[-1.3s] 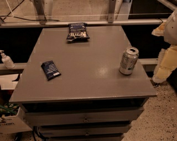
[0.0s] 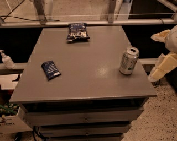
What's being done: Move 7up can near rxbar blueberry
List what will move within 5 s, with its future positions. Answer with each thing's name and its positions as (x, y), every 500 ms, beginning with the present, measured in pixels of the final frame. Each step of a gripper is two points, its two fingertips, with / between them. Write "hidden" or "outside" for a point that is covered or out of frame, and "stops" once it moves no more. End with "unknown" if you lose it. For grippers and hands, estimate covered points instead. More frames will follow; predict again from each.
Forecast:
silver 7up can: (129, 61) (129, 61) (129, 61) (129, 61) (129, 61) (128, 61) (128, 60) (127, 57) (124, 56) (115, 57) (97, 57)
robot gripper: (150, 79)/(152, 37) (147, 76)/(151, 39) (141, 75)/(146, 44) (135, 74)/(140, 47) (128, 73)/(134, 49) (123, 69)/(128, 54) (123, 64)/(126, 55) (121, 61)/(124, 52) (118, 60)/(121, 51) (110, 60)/(113, 52) (91, 61)/(94, 52)

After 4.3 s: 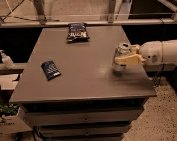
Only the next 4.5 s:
silver 7up can: (121, 56) (103, 57) (84, 58) (74, 60) (68, 61) (67, 61) (66, 61) stops
robot gripper: (116, 60)/(119, 51) (97, 61)/(100, 52) (79, 62)/(82, 53) (68, 65)/(71, 55) (62, 65)/(64, 55) (61, 65)/(63, 56) (60, 66)/(62, 56) (65, 70)/(68, 54) (70, 74)/(74, 52) (73, 77)/(78, 50)

